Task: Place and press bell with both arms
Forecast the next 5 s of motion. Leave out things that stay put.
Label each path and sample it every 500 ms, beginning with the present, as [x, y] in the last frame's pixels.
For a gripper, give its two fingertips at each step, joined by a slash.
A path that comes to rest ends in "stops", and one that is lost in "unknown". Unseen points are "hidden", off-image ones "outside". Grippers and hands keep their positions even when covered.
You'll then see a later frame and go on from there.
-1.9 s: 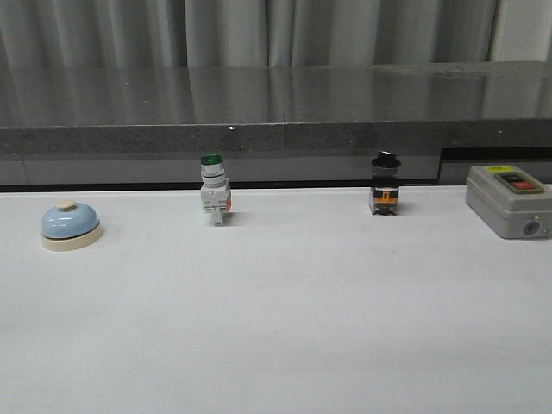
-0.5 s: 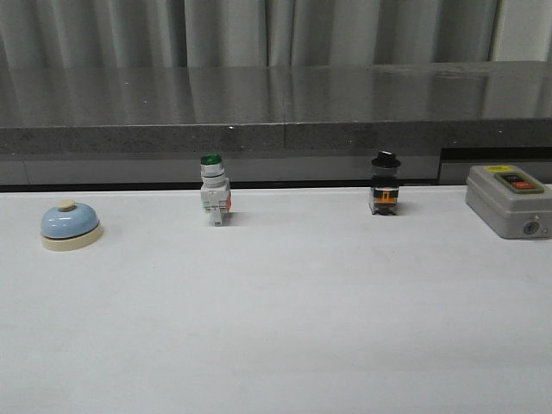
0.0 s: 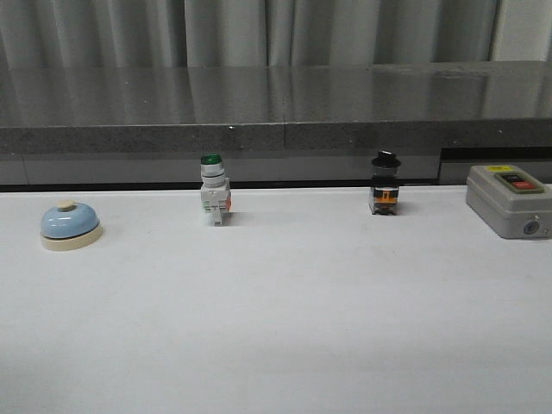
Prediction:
blue bell with cream base: [71, 227] [71, 227] [71, 227] [69, 227] [66, 226] [74, 210] [122, 131] [222, 158] [269, 220] [299, 264] [300, 271]
robot's left gripper: outside outside [5, 149]/[65, 145] [37, 207]/[91, 206] [43, 235]/[95, 234] [48, 234]/[87, 234] [97, 124]/[137, 126] [249, 179]/[291, 190] [286, 256]/[327, 274] [283, 258]/[333, 279] [286, 237]/[341, 257]

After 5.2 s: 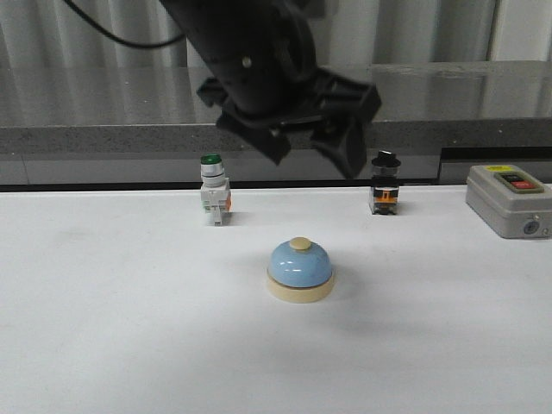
robot's left gripper: [295, 161]/[353, 172] [122, 43]/[179, 35] outside outside outside outside outside outside outside stops

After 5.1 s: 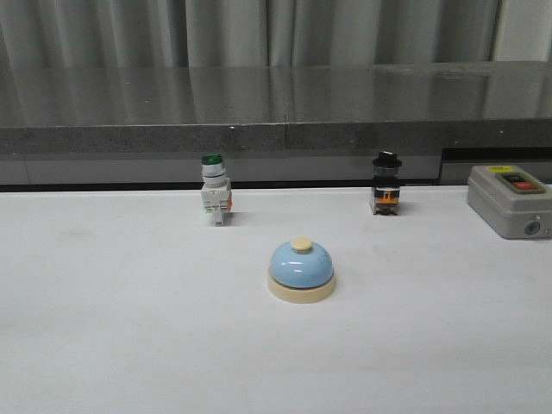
robot's right gripper: outside outside outside [453, 161]/[453, 161] [318, 200]/[318, 200] [302, 229]/[302, 229] [301, 246]/[301, 246] [328, 100]/[328, 100] [549, 14]/[549, 14] outside outside

